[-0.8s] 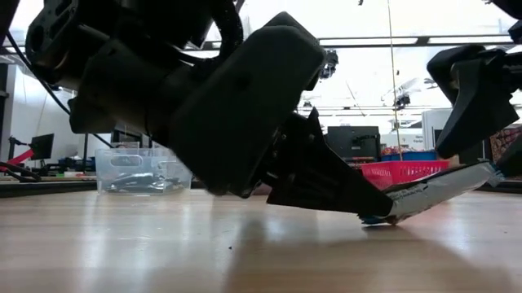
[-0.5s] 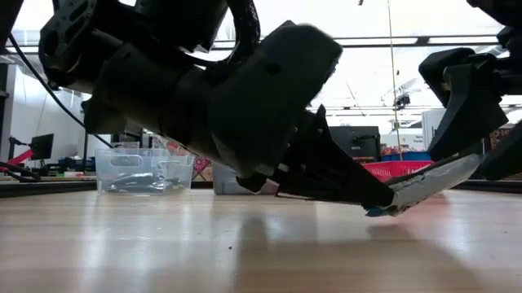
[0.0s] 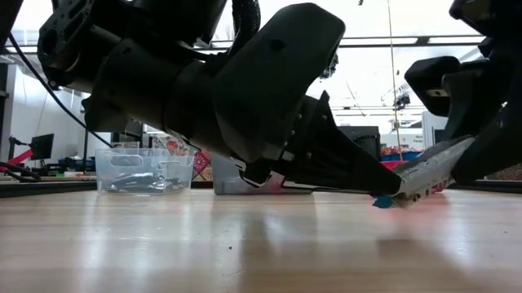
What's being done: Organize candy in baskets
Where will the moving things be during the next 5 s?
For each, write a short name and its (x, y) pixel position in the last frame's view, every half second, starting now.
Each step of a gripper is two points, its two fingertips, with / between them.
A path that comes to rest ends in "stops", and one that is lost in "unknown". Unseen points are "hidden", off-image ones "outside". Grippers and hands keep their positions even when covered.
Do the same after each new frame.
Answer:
silver and blue candy bar: (427, 172) (393, 124) (372, 96) hidden hidden hidden hidden hidden hidden hidden hidden
robot's left gripper: (387, 183)/(387, 183) (359, 145)/(365, 143) (242, 56)/(241, 57) (177, 33)/(174, 29) (109, 63)/(107, 61) (127, 50)/(127, 50) (113, 50)/(113, 50) (101, 51)/(101, 51) (106, 63)/(106, 63) (107, 70)/(107, 70) (108, 76)/(108, 76)
robot's right gripper: (456, 178)/(440, 172) (437, 129)/(434, 128) (384, 110)/(384, 110) (390, 142)/(396, 142) (352, 107)/(354, 111) (372, 87)/(371, 91) (391, 80)/(389, 82) (403, 91)/(400, 92) (403, 93)/(401, 95) stops

